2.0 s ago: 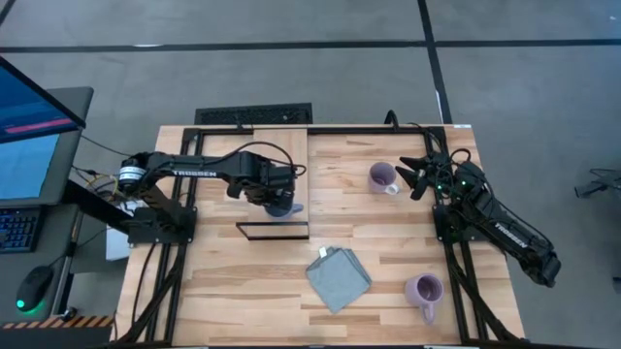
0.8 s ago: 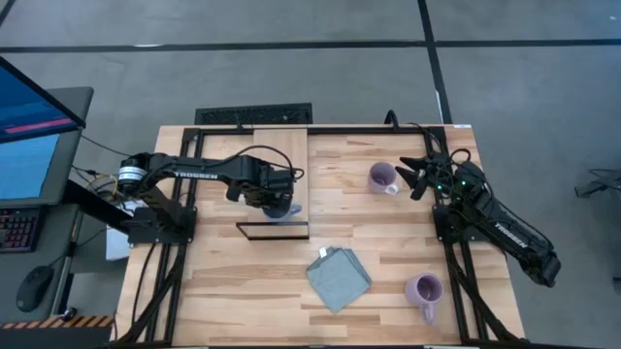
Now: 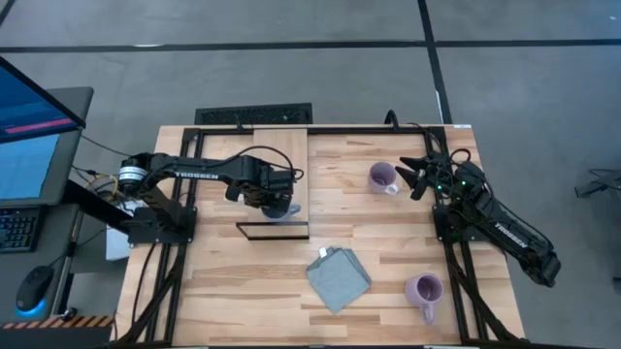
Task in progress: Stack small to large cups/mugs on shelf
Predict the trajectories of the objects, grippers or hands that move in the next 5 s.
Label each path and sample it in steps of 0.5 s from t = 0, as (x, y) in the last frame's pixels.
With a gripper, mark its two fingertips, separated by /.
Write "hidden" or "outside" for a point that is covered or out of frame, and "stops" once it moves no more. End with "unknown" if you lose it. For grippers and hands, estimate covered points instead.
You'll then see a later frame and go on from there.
robot's left gripper: (262, 204)/(264, 204) (262, 204)/(264, 204) (260, 205)/(267, 206) (263, 204)/(273, 206) (263, 205)/(273, 208) (261, 206)/(271, 208) (258, 206)/(269, 209) (262, 195)/(273, 198) (259, 160)/(270, 163) (254, 128)/(265, 136) (244, 136)/(255, 146)

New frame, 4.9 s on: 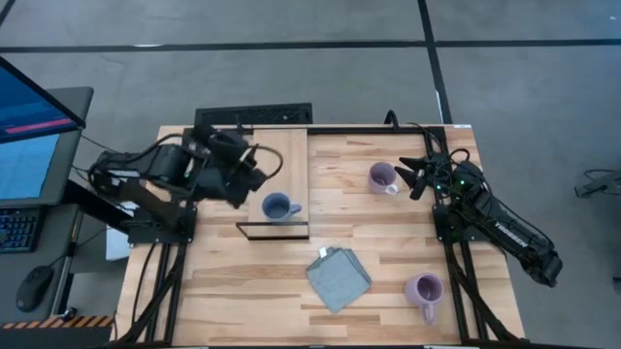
robot's left gripper: (245, 133)/(256, 143) (237, 161)/(247, 172) (237, 175)/(245, 185) (248, 184)/(252, 195) (246, 182)/(250, 193) (241, 185)/(244, 196) (234, 182)/(237, 193) (236, 184)/(239, 195) stops
robot's right gripper: (395, 167)/(400, 158) (395, 167)/(400, 158) (395, 167)/(400, 158) (395, 167)/(400, 158) (396, 165)/(401, 156) (396, 165)/(401, 156) (394, 170)/(398, 161) (387, 180)/(392, 170) (391, 180)/(397, 170) (396, 175)/(402, 164) (395, 179)/(405, 171)

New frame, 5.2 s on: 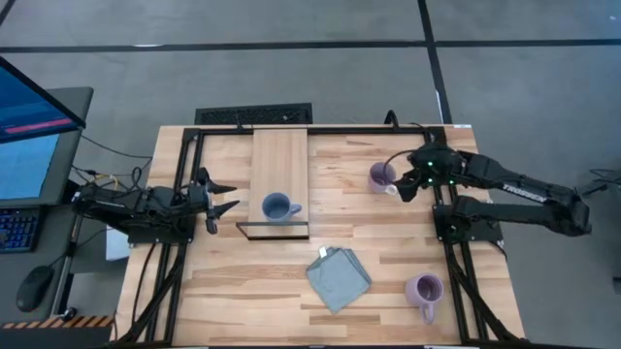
purple mug: (383, 178) (383, 178) (383, 178) (383, 178) (383, 178) (383, 178) (381, 176) (374, 169) (358, 156) (337, 152) (305, 160)
robot's right gripper: (393, 183)/(403, 175) (393, 196)/(402, 187) (390, 194)/(400, 184) (384, 192)/(394, 182) (387, 192)/(396, 183) (390, 189)/(394, 185) (391, 188)/(393, 185) (382, 180)/(384, 177) (372, 164)/(374, 160) (350, 159)/(351, 155) (316, 166)/(316, 161)

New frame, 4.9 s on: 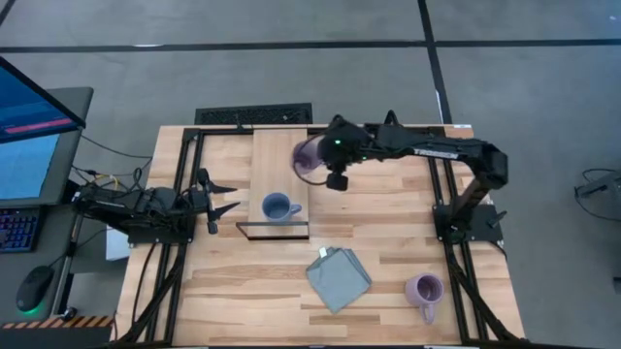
purple mug: (310, 157) (290, 170) (281, 170) stops
robot's right gripper: (322, 163)/(322, 158) (304, 172)/(304, 168) (297, 171)/(297, 166) (298, 171)/(297, 167) stops

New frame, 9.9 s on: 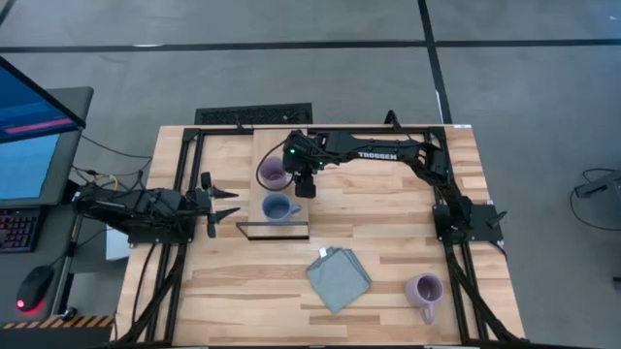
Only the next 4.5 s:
robot's left gripper: (239, 196)/(240, 207) (239, 196)/(240, 207) (239, 196)/(240, 207) (238, 193)/(240, 204) (238, 191)/(240, 202) (236, 187)/(239, 197) stops
robot's right gripper: (294, 180)/(294, 169) (299, 178)/(299, 169) (314, 178)/(314, 168) (312, 166)/(313, 158) (331, 164)/(332, 157) (345, 175)/(347, 167) (361, 185)/(363, 178) (371, 201)/(373, 193) (380, 224)/(381, 218) (393, 248)/(396, 244)

